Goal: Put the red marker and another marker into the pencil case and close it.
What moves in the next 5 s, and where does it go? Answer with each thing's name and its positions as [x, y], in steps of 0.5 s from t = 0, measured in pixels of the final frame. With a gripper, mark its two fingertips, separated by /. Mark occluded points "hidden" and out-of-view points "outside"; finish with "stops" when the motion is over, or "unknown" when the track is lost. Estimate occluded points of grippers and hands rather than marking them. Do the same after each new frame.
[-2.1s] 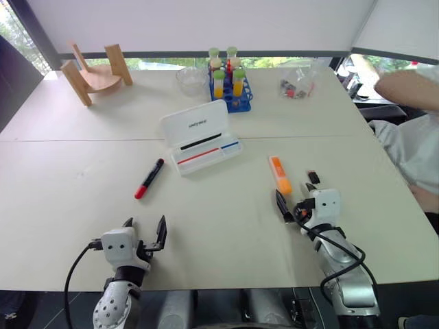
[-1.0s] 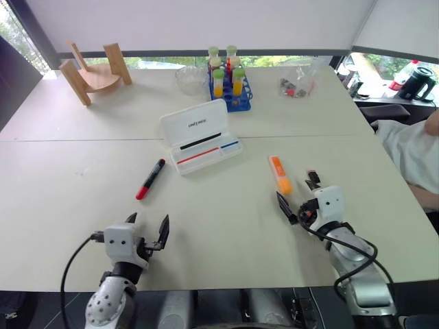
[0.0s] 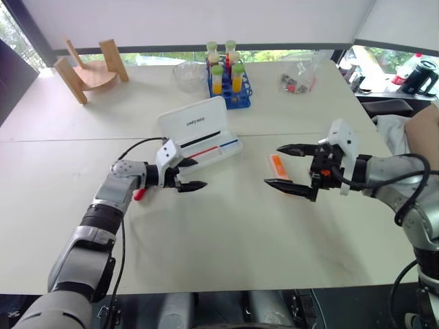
translucent white pencil case: [201, 138] [205, 149] [211, 163] [212, 166] [212, 166] [212, 166] [212, 166] [211, 166] [208, 165] [208, 165] [203, 166]
black marker with red cap: [150, 180] [150, 180] [150, 180] [150, 180] [148, 178] [142, 167] [158, 146] [211, 172] [206, 175] [206, 175] [202, 177]
orange highlighter: [281, 175] [281, 175] [281, 175] [281, 175] [281, 175] [281, 175] [281, 175] [280, 174] [277, 172] [275, 170] [256, 157]
small black eraser: [313, 175] hidden hidden hidden hidden [315, 175] [315, 175] [313, 174] hidden hidden [305, 171]
left gripper: [198, 162]/[208, 184] [198, 176]/[205, 189] [197, 192]/[200, 199] [184, 181]/[190, 205] [133, 165]/[152, 178] [140, 167]/[147, 171] [157, 144]/[162, 152] [207, 161]/[210, 175] [187, 142]/[195, 172] [141, 167]/[152, 200] [138, 178]/[150, 210]
right gripper: [276, 149]/[264, 180] [276, 144]/[263, 176] [275, 139]/[262, 172] [272, 140]/[260, 172] [267, 144]/[258, 178] [269, 156]/[266, 193] [272, 154]/[267, 190] [276, 155]/[267, 189] [278, 157]/[265, 182] [273, 162]/[260, 175] [258, 151]/[250, 163]

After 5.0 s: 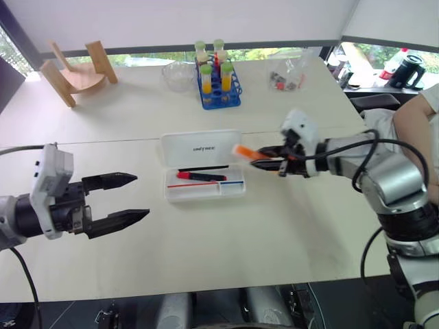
orange highlighter: [256, 157] [213, 180] [193, 190] [195, 190] [192, 191] [192, 191] [193, 190] [195, 190] [196, 190] [199, 189] [200, 189]
small black eraser: [305, 171] hidden [309, 172] hidden [305, 171] [305, 171] [252, 174] [235, 186] [237, 186] stops
left gripper: [138, 178]/[150, 210] [137, 175]/[150, 210] [137, 173]/[152, 207] [142, 167]/[156, 201] [150, 164]/[163, 197] [150, 162]/[162, 195] [150, 172]/[161, 205] [150, 173]/[163, 205] [148, 168]/[160, 196] [143, 144]/[146, 150] [176, 130]/[176, 133]
right gripper: [258, 151]/[250, 163] [210, 173]/[207, 188] [187, 180]/[186, 197] [191, 160]/[191, 191] [314, 161]/[292, 175] [305, 167]/[297, 172] [251, 172]/[250, 179] [233, 181]/[233, 193] [236, 171]/[236, 200] [251, 157]/[246, 189] [261, 151]/[252, 182]

